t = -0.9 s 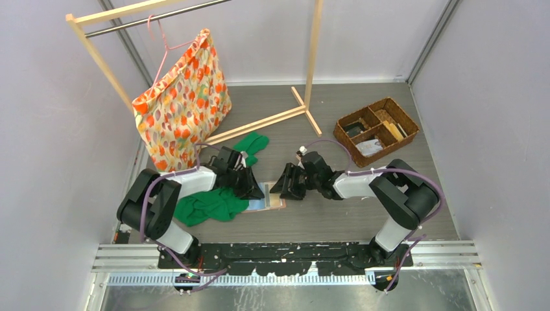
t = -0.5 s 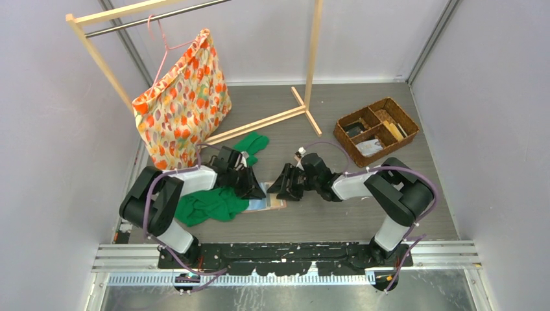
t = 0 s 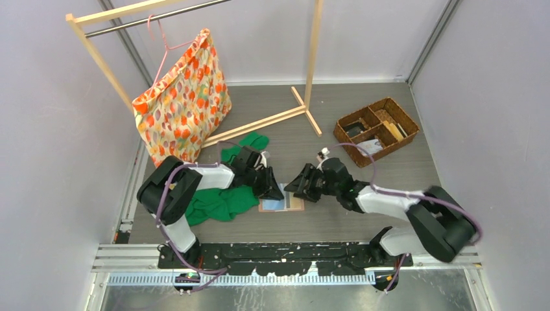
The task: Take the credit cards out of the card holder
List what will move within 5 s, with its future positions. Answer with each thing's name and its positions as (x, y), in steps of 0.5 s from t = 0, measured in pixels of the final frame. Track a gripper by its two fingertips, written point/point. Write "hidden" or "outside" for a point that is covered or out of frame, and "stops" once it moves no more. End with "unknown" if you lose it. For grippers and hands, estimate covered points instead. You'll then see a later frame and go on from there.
gold credit card: (295, 198) (295, 198) (294, 198) (293, 198) (292, 198) (285, 198) (277, 199) stops
robot's left gripper: (280, 199)/(283, 197) (281, 190)/(285, 189) (283, 197)/(286, 196) (283, 198)/(286, 196) (283, 198)/(286, 196) (272, 196)/(277, 194) (262, 197)/(266, 195) (258, 195)/(263, 194) (264, 191)/(269, 190) (265, 199)/(268, 197) (266, 198)/(270, 197)
robot's right gripper: (285, 188)/(294, 194) (293, 187)/(302, 193) (293, 190)/(301, 196) (291, 189)/(299, 195) (289, 188)/(297, 193) (281, 188)/(288, 193) (271, 190)/(278, 194) (272, 190)/(279, 194) (286, 181)/(294, 185) (277, 191)/(284, 195) (277, 196)/(278, 196)

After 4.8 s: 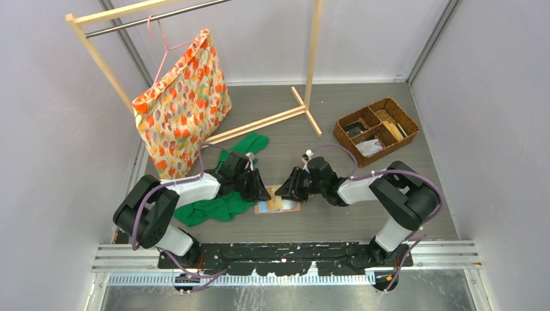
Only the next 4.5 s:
gold credit card: (274, 198) (279, 198) (296, 194) (348, 149) hidden hidden hidden (387, 129) stops
robot's left gripper: (266, 198)/(270, 197) (266, 198)/(269, 197) (264, 199)/(268, 197) (256, 172)/(261, 171) (251, 180)/(256, 179) (251, 185)/(256, 183) (250, 186)/(255, 185) (249, 186)/(254, 185) (239, 181)/(245, 180) (228, 177)/(235, 176)
robot's right gripper: (276, 193)/(280, 196) (281, 195)/(281, 195) (299, 193)/(299, 193) (347, 136)/(347, 136) (400, 129)/(400, 129) (397, 127)/(397, 127) (396, 110)/(387, 122) (410, 91)/(401, 108) (374, 102)/(388, 120) (379, 153)/(403, 168)

